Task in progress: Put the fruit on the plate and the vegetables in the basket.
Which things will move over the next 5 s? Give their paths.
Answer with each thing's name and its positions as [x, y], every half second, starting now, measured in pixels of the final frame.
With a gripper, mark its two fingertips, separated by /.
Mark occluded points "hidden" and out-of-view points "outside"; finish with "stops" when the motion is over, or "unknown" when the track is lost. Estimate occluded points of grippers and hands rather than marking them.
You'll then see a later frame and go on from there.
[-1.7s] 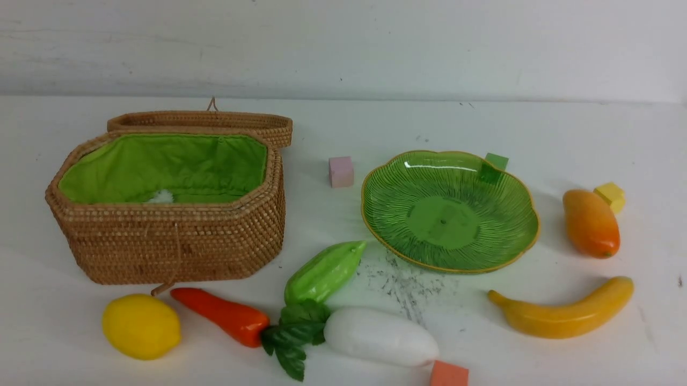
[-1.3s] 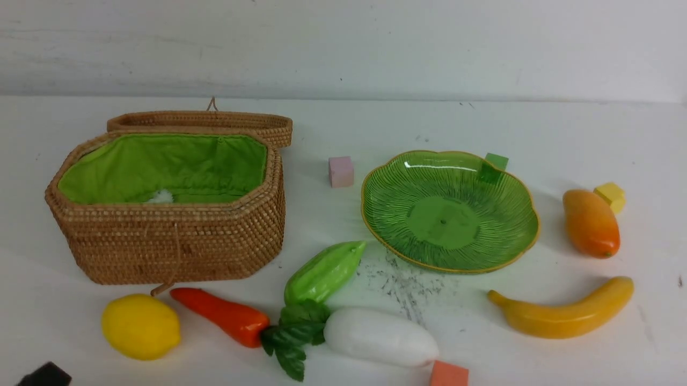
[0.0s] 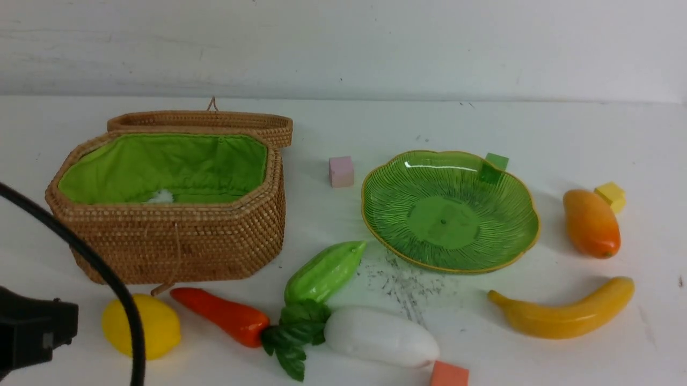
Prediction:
yellow lemon: [141, 327] [141, 327] [141, 327] [141, 327] [138, 339] [131, 349] [129, 353] [129, 356] [128, 358] [175, 310] [379, 203]
robot's left gripper: [69, 323]/[69, 323] [64, 357]/[64, 357] [87, 349]/[144, 335] [97, 316]/[163, 294] [104, 331]/[166, 310] [96, 343]/[157, 327] [99, 325]/[160, 315] [99, 331]/[160, 321] [100, 344]/[158, 335] [99, 302]/[161, 290] [374, 153]/[429, 169]

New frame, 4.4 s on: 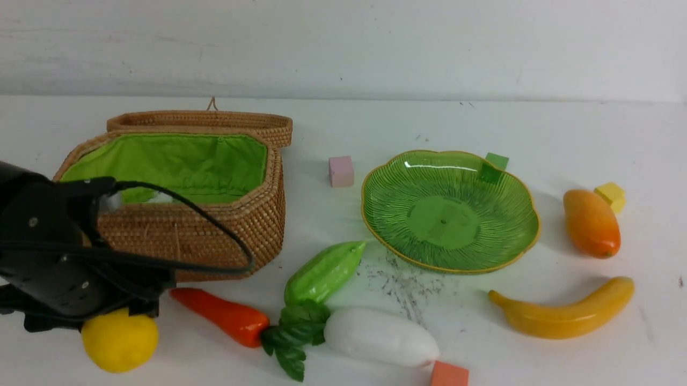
yellow lemon: [120, 339] [324, 231] [437, 196] [455, 212] [450, 205] [450, 202] [454, 206] stops
orange carrot with green leaves: [236, 324] [236, 324] [236, 324] [236, 324] [236, 324] [236, 324] [236, 324] [236, 324] [221, 335] [192, 324] [162, 215]
robot's left gripper: [91, 321]/[152, 310] [303, 187]/[359, 201] [445, 166]/[489, 181] [447, 175]/[491, 197] [452, 150]/[466, 154] [288, 214]/[288, 214] [230, 343]/[228, 380] [263, 305]/[253, 358] [252, 320]/[245, 366] [219, 330]/[212, 369] [146, 144]/[155, 187]

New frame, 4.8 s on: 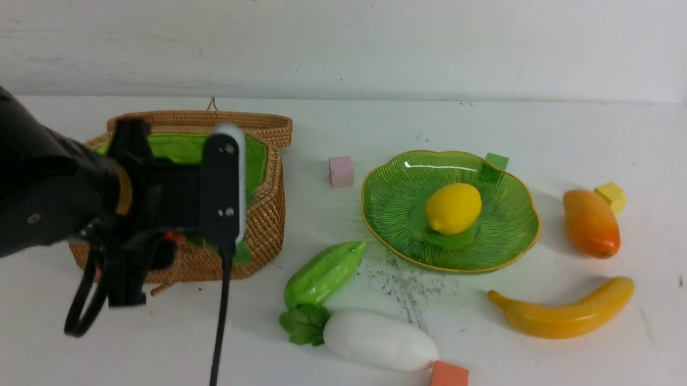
orange carrot with green leaves: [159, 232] [168, 181] [183, 183] hidden hidden hidden hidden hidden [193, 204] stops
green gourd: [323, 274] [323, 274] [323, 274] [323, 274] [323, 274] [323, 274] [323, 276] [318, 253] [308, 194] [186, 113] [171, 145]
robot's left gripper: [171, 209]/[171, 254] [159, 132]/[171, 168] [158, 119]/[183, 177] [226, 198]/[232, 200] [329, 307]/[331, 308] [324, 241]/[360, 283] [324, 249]/[351, 285] [320, 264]/[345, 290] [331, 185]/[359, 215] [169, 77]/[189, 120] [146, 91]/[172, 129]

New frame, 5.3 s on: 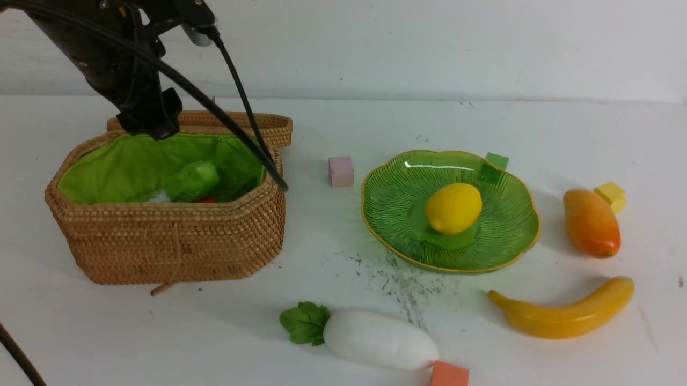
white radish with green leaves: [365, 337] [365, 337] [365, 337] [365, 337] [363, 342] [363, 326] [333, 243] [186, 159] [152, 179] [145, 209] hidden
robot's left gripper: [145, 91]/[171, 131] [234, 150]/[234, 150] [241, 271]/[241, 271] [302, 313]/[305, 340] [372, 313]/[372, 369] [373, 328]/[372, 371] [343, 197]/[347, 248] [173, 139]/[185, 185] [161, 140]/[171, 182] [144, 105]/[170, 158] [199, 174]/[200, 175]
robot's right gripper: outside outside outside outside outside outside outside outside outside outside [675, 260]/outside

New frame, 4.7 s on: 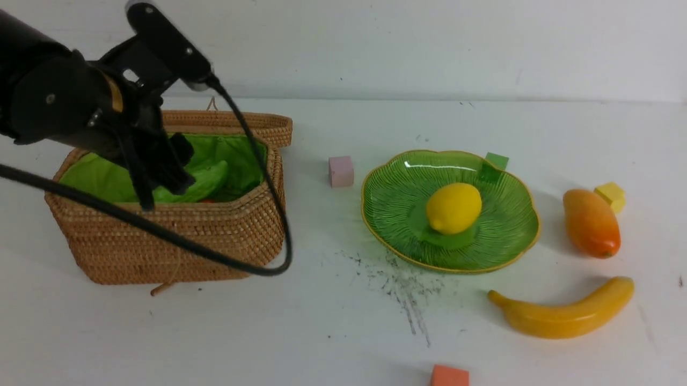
yellow banana: [562, 314] [562, 314] [562, 314] [566, 315] [549, 292] [495, 233] [449, 202] [430, 215] [426, 225] stops
robot's left gripper: [145, 125]/[182, 162] [171, 194]/[171, 194] [85, 334]/[86, 334] [71, 332]/[71, 332] [70, 331]/[70, 331] [78, 274]/[78, 274] [101, 230]/[101, 230] [101, 224]/[102, 224] [101, 231]/[102, 231] [108, 271]/[109, 272] [114, 283]/[115, 284]
robot's right gripper: outside [645, 260]/[668, 242] [603, 309]/[614, 293] [563, 334]/[566, 293] [560, 352]/[560, 328] [504, 245]/[519, 230] [406, 197]/[424, 188] [400, 201]/[433, 184] [582, 158]/[608, 153] [569, 202]/[622, 216] [562, 226]/[608, 237]

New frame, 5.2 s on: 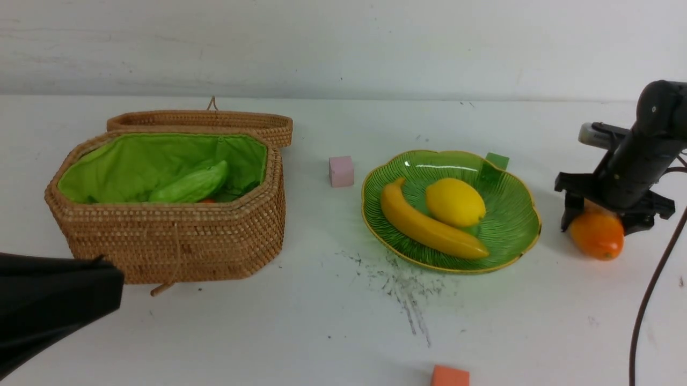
yellow lemon: [455, 203] [455, 203] [449, 199] [425, 186] stops
orange mango: [595, 227] [580, 192] [515, 191] [494, 210] stops
robot's left gripper: [114, 284]/[115, 285] [105, 233]/[107, 235] [101, 176]/[103, 178] [90, 176]/[92, 178] [13, 345]/[14, 347] outside outside outside outside outside outside
robot's right gripper: [564, 227]/[607, 238] [536, 173]/[581, 183] [483, 180]/[531, 187] [561, 119]/[583, 121] outside outside outside outside outside stops

